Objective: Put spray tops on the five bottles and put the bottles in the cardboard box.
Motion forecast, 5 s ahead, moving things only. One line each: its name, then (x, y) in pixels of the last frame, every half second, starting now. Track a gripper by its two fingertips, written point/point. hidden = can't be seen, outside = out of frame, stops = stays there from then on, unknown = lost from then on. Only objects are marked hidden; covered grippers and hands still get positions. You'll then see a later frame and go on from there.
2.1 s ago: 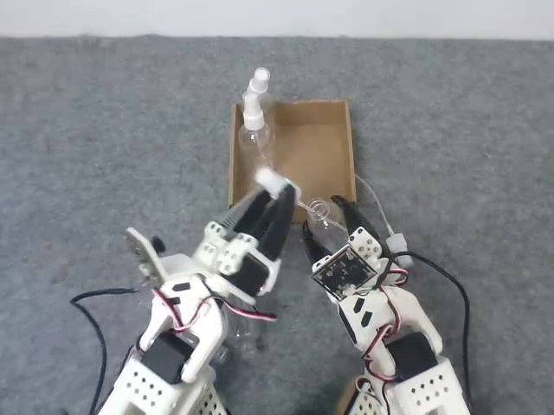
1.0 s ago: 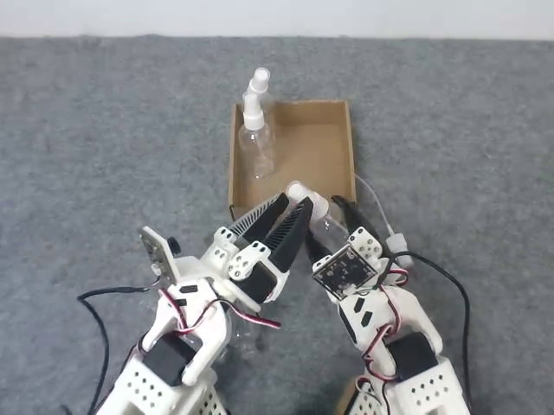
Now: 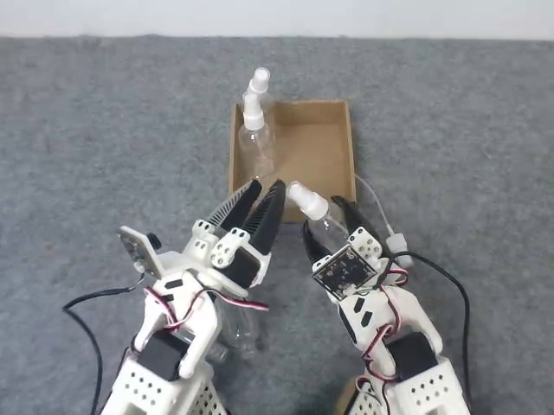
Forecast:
white spray top: (307, 200) (307, 200) (307, 200) (307, 200) (309, 195) (310, 191) (315, 186) (326, 179) (322, 180) (308, 188) (311, 188)
clear plastic bottle: (334, 236) (334, 236) (334, 236) (334, 236) (334, 233) (335, 230) (337, 226) (342, 220) (336, 221) (322, 228) (324, 229)
left gripper: (257, 180)/(281, 180) (280, 191)/(306, 197) (290, 197)/(315, 203) (286, 195)/(311, 201) (282, 192)/(307, 197) (278, 189)/(303, 193) (279, 188)/(304, 193) (285, 193)/(311, 197) (274, 187)/(299, 190) (272, 187)/(298, 191) (288, 199)/(314, 207)
right gripper: (306, 221)/(333, 196) (306, 221)/(333, 196) (306, 221)/(333, 196) (306, 221)/(333, 196) (305, 217)/(334, 191) (304, 213)/(334, 186) (305, 208)/(337, 181) (310, 202)/(344, 178) (303, 200)/(338, 179) (287, 207)/(323, 186) (289, 207)/(325, 188)

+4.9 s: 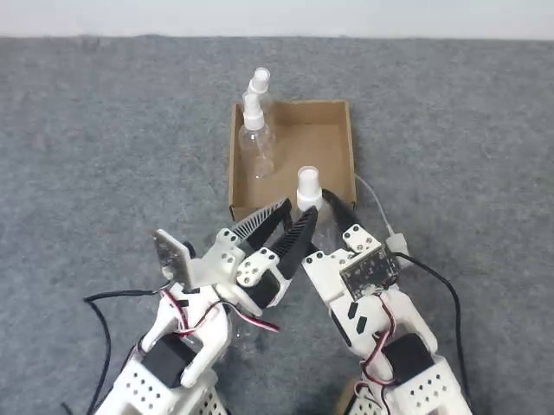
white spray top: (309, 188) (320, 184) (328, 182) (330, 182) (316, 187) (313, 186) (306, 165) (283, 139) (266, 131) (260, 126) (257, 128)
clear plastic bottle: (322, 230) (331, 226) (336, 223) (338, 222) (324, 226) (320, 220) (314, 201) (293, 176) (276, 167) (269, 163) (264, 164)
left gripper: (288, 199)/(314, 207) (288, 199)/(314, 207) (246, 174)/(274, 177) (152, 162)/(163, 159) (98, 167)/(103, 163) stops
right gripper: (287, 207)/(323, 189) (298, 204)/(334, 185) (306, 200)/(343, 181) (308, 199)/(345, 181) (293, 205)/(331, 186) (284, 199)/(324, 173) (275, 178)/(319, 153) (257, 156)/(296, 131) (245, 150)/(280, 126) (239, 147)/(274, 127) (236, 149)/(270, 131)

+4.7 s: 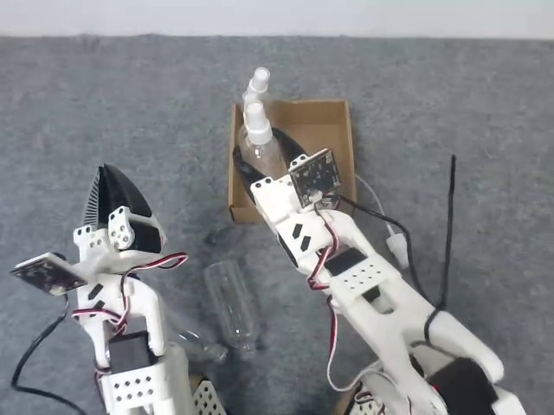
white spray top: (257, 124) (256, 131) (255, 139) (254, 148) (254, 152) (256, 151) (258, 151) stops
clear plastic bottle: (266, 162) (263, 166) (262, 172) (261, 179) stops
right gripper: (236, 146)/(271, 128) (235, 150)/(269, 133) (235, 157)/(267, 140) (235, 165)/(265, 148) (237, 168)/(267, 147) (239, 167)/(269, 145) (240, 172)/(274, 148) (241, 178)/(280, 153) (241, 178)/(280, 153) (244, 180)/(283, 154) (248, 181)/(289, 154)

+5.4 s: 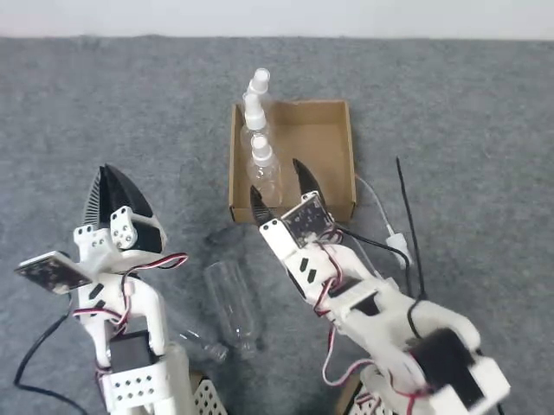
clear plastic bottle: (233, 307) (233, 307) (233, 307) (233, 307) (233, 307) (233, 307) (233, 307) (235, 303) (237, 297) (245, 282) (263, 251)
right gripper: (252, 185)/(293, 158) (256, 182)/(300, 154) (249, 197)/(291, 165) (240, 223)/(282, 189) (222, 272)/(258, 235) (217, 286)/(255, 256) (213, 301)/(251, 277) (217, 304)/(252, 282) (223, 305)/(255, 282) (232, 293)/(264, 271) (246, 259)/(280, 242)

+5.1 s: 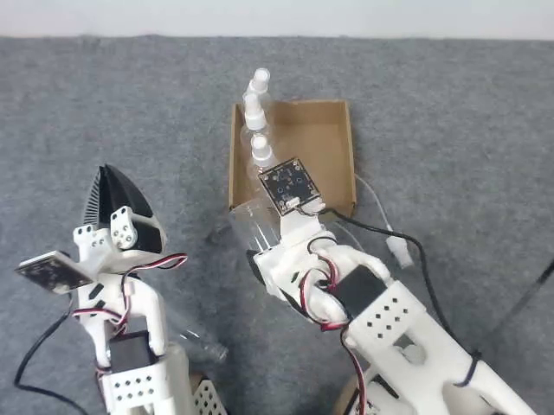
clear plastic bottle: (267, 245) (270, 228) (301, 226) (332, 223) (350, 229) (352, 237) (351, 241) stops
right gripper: (248, 252)/(283, 236) (255, 232)/(291, 218) (285, 224)/(320, 222) (316, 217)/(349, 226) (335, 220)/(363, 238) (340, 226)/(364, 248) (343, 229)/(365, 251) (345, 226)/(370, 252) (350, 221)/(382, 248) (372, 215)/(404, 238) (396, 211)/(427, 227)

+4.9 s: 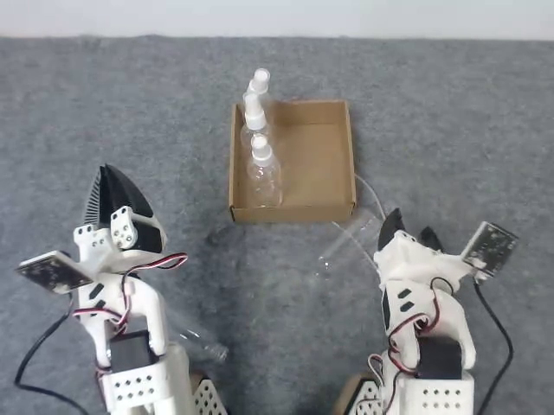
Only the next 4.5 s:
right gripper: (397, 208)/(428, 227) (392, 222)/(426, 226) (385, 237)/(422, 226) (378, 254)/(405, 228) (373, 267)/(394, 238) (369, 276)/(381, 245) (359, 271)/(359, 236) (352, 268)/(347, 232) (348, 266)/(342, 231) (344, 264)/(336, 229)

